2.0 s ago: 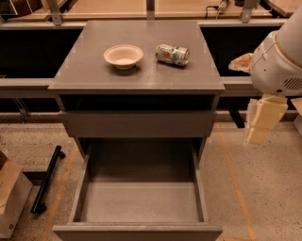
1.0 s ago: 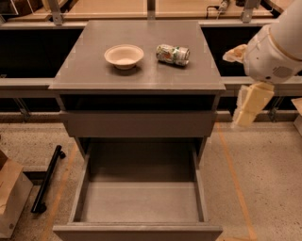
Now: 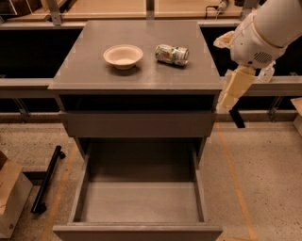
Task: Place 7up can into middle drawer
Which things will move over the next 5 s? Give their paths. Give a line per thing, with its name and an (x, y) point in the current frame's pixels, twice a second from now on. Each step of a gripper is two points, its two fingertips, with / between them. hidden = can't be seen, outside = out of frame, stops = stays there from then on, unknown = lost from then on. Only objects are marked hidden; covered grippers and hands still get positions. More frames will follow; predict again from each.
robot gripper with yellow fingers: (222, 111)/(215, 43) (210, 98)/(209, 37) (198, 85)/(203, 32) (195, 85)/(202, 33) (193, 85)/(201, 34) (185, 80)/(199, 37) (177, 74)/(197, 38) (169, 70)/(189, 37) (160, 69)/(174, 45) (164, 65)/(172, 48) (171, 64)/(177, 48)

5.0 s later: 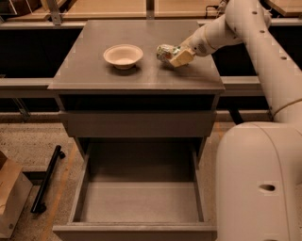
green and silver 7up can: (173, 55) (176, 61) (179, 68) (180, 75) (177, 80) (172, 100) (164, 127) (160, 143) (153, 156) (148, 166) (145, 175)
robot gripper with yellow fingers: (171, 64)/(177, 48) (175, 71)/(181, 54) (179, 79)/(185, 60) (181, 85)/(187, 66) (178, 90)/(183, 70) (173, 112)/(177, 89) (165, 139)/(169, 115) (161, 154)/(164, 133) (155, 167)/(158, 146) (149, 177)/(152, 156) (146, 185)/(148, 166)

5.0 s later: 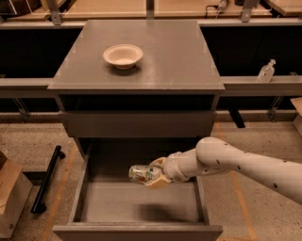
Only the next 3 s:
green and silver 7up can: (145, 175) (145, 176) (143, 181) (141, 187) (141, 195) (141, 197) (141, 198)
robot gripper with yellow fingers: (146, 185)/(148, 166) (146, 187)/(148, 168) (144, 191)/(146, 172) (142, 197)/(145, 179) (141, 204)/(145, 186) stops

